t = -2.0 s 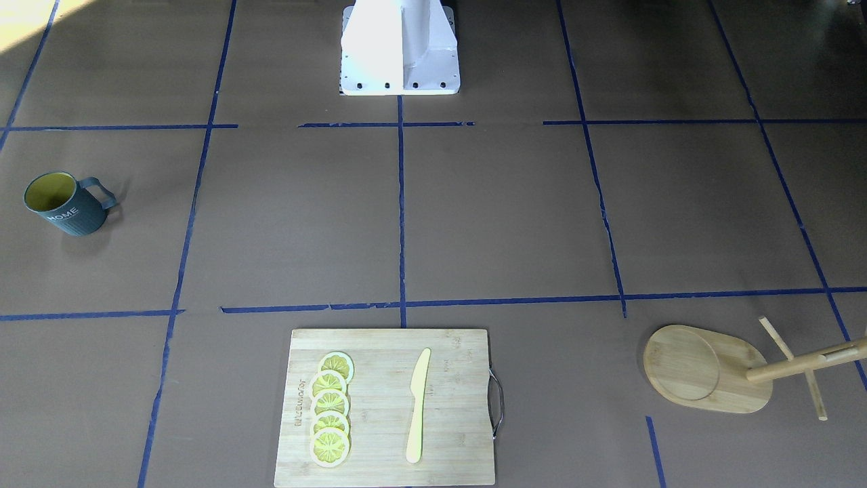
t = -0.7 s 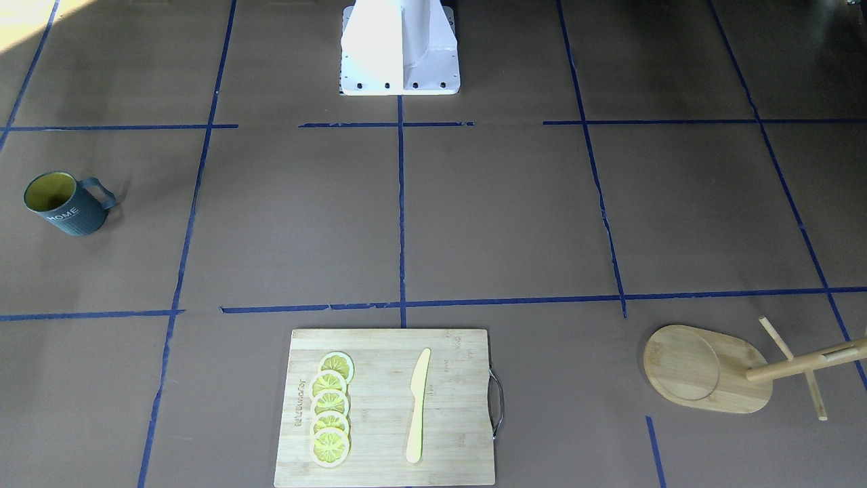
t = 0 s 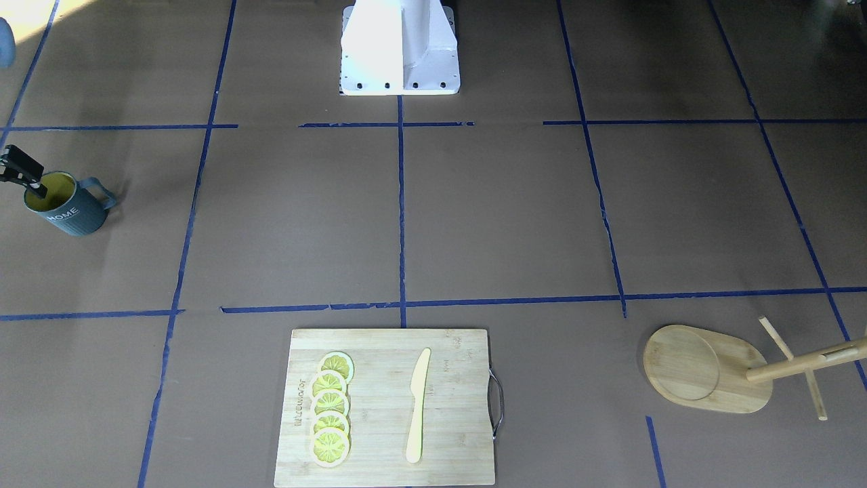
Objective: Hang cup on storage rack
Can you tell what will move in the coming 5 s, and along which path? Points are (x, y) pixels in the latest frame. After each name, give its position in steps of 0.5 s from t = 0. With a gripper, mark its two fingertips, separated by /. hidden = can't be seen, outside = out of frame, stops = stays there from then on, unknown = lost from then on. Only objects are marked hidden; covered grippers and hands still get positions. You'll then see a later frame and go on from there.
blue mug: (69, 203) (69, 203) (85, 202) (111, 200) (169, 199) (285, 198) (389, 197) (398, 199) (406, 201) stops
robot's right gripper: (38, 194)/outside (52, 208)/(3, 214) (62, 210)/(43, 212) (70, 204)/(67, 205) (143, 211)/(141, 211) (285, 210)/(283, 211) (365, 202)/(363, 202) (385, 204)/(381, 204) (408, 200)/(367, 202) (382, 179)/(327, 182) (224, 225)/(157, 234)

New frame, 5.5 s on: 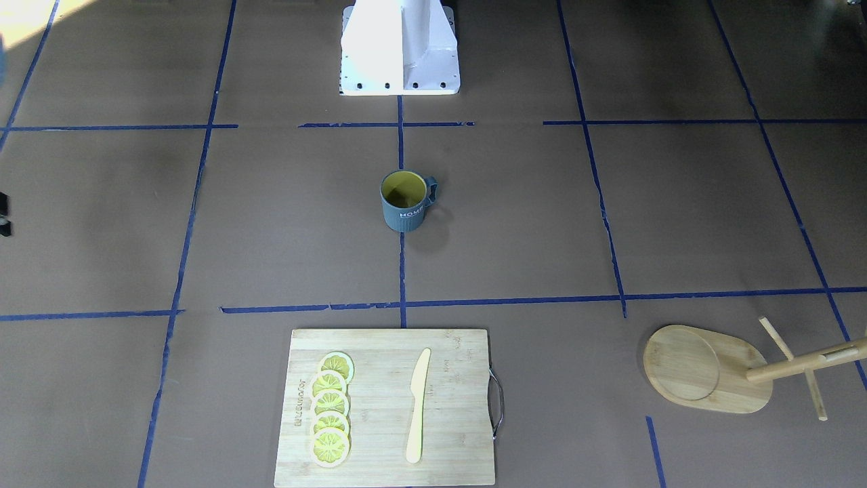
robot's left gripper: outside outside outside (764, 206)/(714, 172) (603, 210)/(567, 173) (494, 193)/(466, 160) (449, 200)/(423, 168) (433, 203)/(408, 172) (419, 198)/(407, 184) (410, 187)/(404, 180) (407, 172)/(399, 164)
robot's right gripper: (10, 231)/outside outside outside stops

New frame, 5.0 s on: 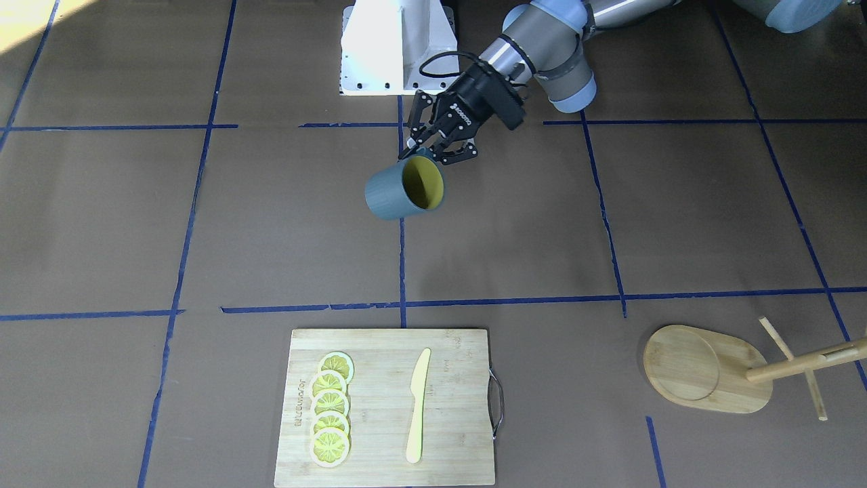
blue mug: (404, 187) (517, 252) (631, 317) (762, 375) (813, 388) (818, 376) (818, 367) (812, 362) stops
robot's left gripper: (410, 174)/(401, 166) (470, 213)/(466, 207) (600, 284)/(609, 283) (758, 355)/(779, 357) (813, 355)/(835, 356) (815, 341)/(836, 342) (801, 334)/(821, 335) (769, 323)/(843, 327) (776, 296)/(859, 296) (751, 232)/(817, 220) (758, 217)/(770, 186)

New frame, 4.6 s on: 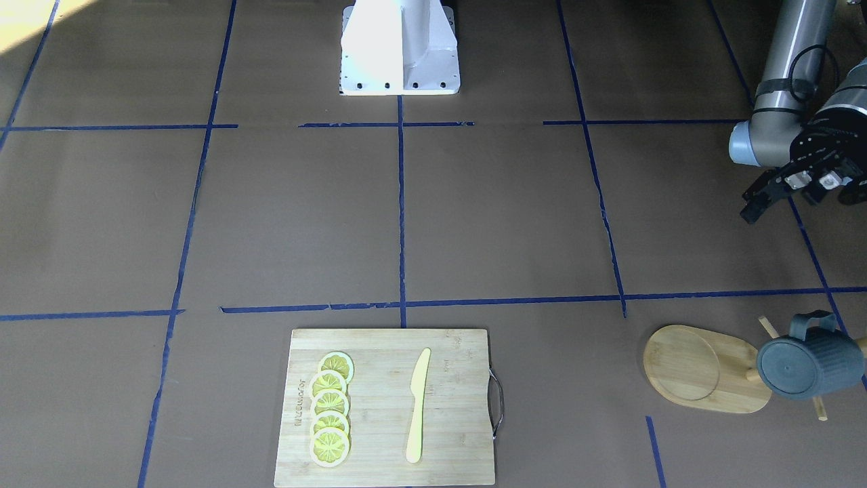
robot's left gripper: (747, 220)/(803, 202) (769, 221)/(767, 189) (844, 242)/(800, 212) outside outside outside outside outside outside outside outside

